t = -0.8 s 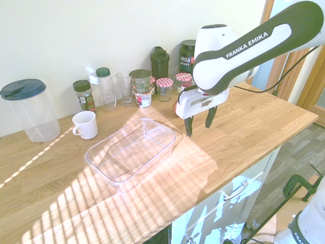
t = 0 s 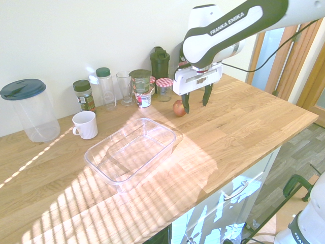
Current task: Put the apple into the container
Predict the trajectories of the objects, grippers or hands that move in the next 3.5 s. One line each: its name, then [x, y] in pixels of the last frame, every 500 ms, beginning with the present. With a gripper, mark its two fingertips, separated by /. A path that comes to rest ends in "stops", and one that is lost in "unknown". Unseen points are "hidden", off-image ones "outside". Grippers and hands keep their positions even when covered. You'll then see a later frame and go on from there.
red apple: [180, 108] [180, 108] [180, 108] [178, 107] [175, 97] [164, 111] [153, 126] [144, 138]
robot gripper: [187, 113]/[204, 106] [180, 113]/[195, 105] [174, 113]/[187, 105] [171, 113]/[184, 104] [168, 103]/[181, 94] [156, 119]/[170, 109] [145, 136]/[159, 124] [136, 148]/[150, 136]

